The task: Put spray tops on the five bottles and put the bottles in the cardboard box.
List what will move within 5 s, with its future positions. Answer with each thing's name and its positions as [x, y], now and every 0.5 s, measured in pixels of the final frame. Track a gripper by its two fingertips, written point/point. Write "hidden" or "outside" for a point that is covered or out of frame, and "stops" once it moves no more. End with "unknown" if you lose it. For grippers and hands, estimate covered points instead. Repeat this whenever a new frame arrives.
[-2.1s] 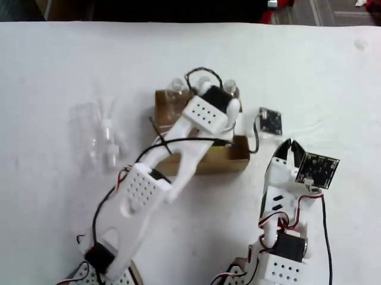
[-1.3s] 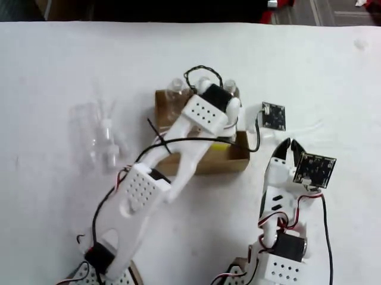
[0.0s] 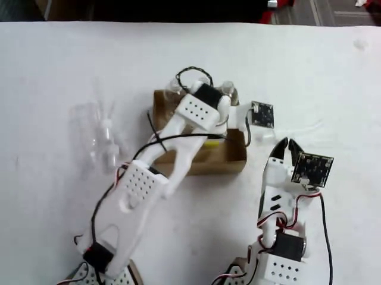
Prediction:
clear plastic bottle: [187, 128] [186, 128] [185, 128] [183, 128] hidden hidden [179, 106] [177, 108] [173, 112] [166, 104] [165, 98]
left gripper: [205, 123]/[204, 145] [206, 125]/[204, 143] [210, 125]/[210, 140] [216, 113]/[220, 126] [224, 100]/[234, 113] [210, 91]/[224, 104] [197, 82]/[214, 94] [186, 83]/[205, 94] [177, 90]/[195, 100] [168, 82]/[185, 91] [161, 78]/[178, 84]
right gripper: [287, 137]/[291, 138] [287, 137]/[291, 138] [287, 137]/[291, 138] [287, 136]/[291, 138] [288, 135]/[291, 136] [288, 135]/[291, 136] [288, 134]/[292, 136] [286, 134]/[290, 135] [283, 134]/[286, 135] [281, 133]/[285, 135] [278, 133]/[283, 134]

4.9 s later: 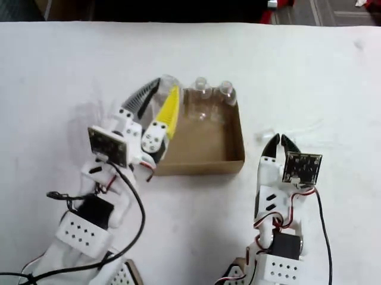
clear plastic bottle: [164, 99] [168, 96] [178, 119] [179, 133] [181, 138] [182, 142] [184, 145] stops
left gripper: [161, 78]/[178, 85] [164, 77]/[180, 82] [174, 99]/[189, 105] [175, 114]/[189, 118] [175, 119]/[191, 124] [175, 122]/[195, 129] [175, 125]/[200, 134] [161, 130]/[188, 138] [124, 138]/[152, 143] [88, 147]/[116, 147] [68, 153]/[95, 151]

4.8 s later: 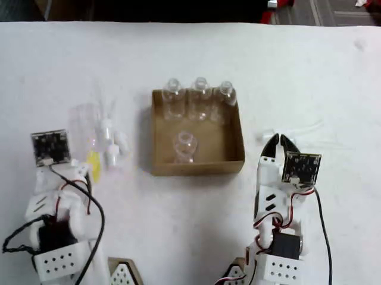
clear plastic bottle: [85, 135] [85, 135] [85, 135] [85, 135] [85, 135] [82, 134] [80, 134] [79, 124] [76, 114] [89, 89] [140, 108]
left gripper: [67, 152]/[94, 150] [70, 154]/[97, 152] [74, 156]/[101, 155] [75, 155]/[101, 152] [77, 153]/[100, 148] [79, 152]/[92, 148] [73, 153]/[87, 150] [70, 154]/[84, 152] [68, 148]/[82, 146] [75, 127]/[90, 126] [110, 137]/[125, 142]

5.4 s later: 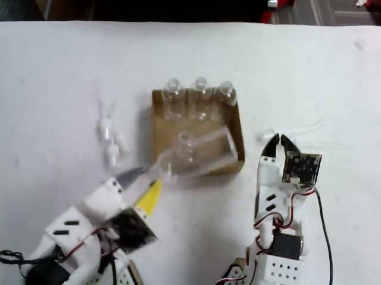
clear plastic bottle: [196, 154] [198, 180] [216, 192] [229, 192] [233, 192] [233, 192] [233, 192] [233, 192] [233, 192] hidden hidden
left gripper: [149, 168]/[162, 179] [160, 180]/[165, 194] [186, 188]/[189, 201] [204, 185]/[209, 199] [213, 180]/[225, 196] [186, 135]/[202, 151] [136, 129]/[152, 137] [110, 124]/[125, 127] [114, 121]/[128, 122] [111, 119]/[125, 120] [105, 118]/[120, 118]
right gripper: [279, 133]/[282, 134] [290, 133]/[293, 134] [295, 133]/[299, 135] [301, 135]/[304, 136] [302, 135]/[305, 137] [302, 135]/[305, 137] [280, 135]/[284, 135] [257, 142]/[263, 141] [233, 159]/[240, 155] [214, 178]/[220, 169] [209, 198]/[215, 181]

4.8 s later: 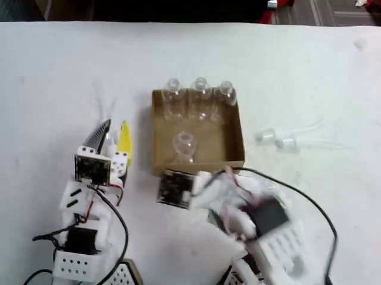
clear plastic bottle: hidden [238, 191] [242, 189] [243, 189] [246, 191] [248, 191] [246, 189] [246, 191] [247, 191] [249, 184] hidden
left gripper: [111, 119]/[125, 120] [96, 116]/[111, 116] stops
right gripper: [207, 193]/[214, 178] [212, 205]/[217, 186] [217, 205]/[218, 187] [217, 204]/[218, 186] [220, 202]/[221, 187] [221, 201]/[221, 188] [221, 201]/[221, 189] [222, 202]/[222, 191] [222, 200]/[222, 189] [217, 186]/[220, 175] [223, 147]/[232, 137]

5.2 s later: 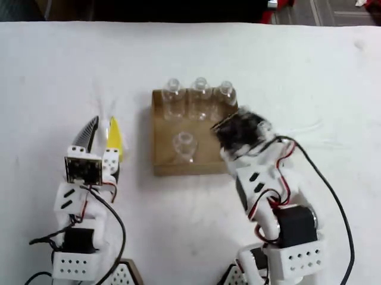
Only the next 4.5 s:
clear plastic bottle: hidden [239, 129] [233, 124] [229, 127] [227, 135] [226, 139] [226, 142] [227, 143] stops
right gripper: [229, 125]/[240, 117] [229, 99]/[243, 98] [221, 102]/[235, 99] [218, 106]/[231, 104] [217, 116]/[230, 114] [217, 121]/[229, 119] [216, 125]/[229, 124] [217, 128]/[234, 123] [217, 130]/[238, 123] [217, 132]/[240, 122]

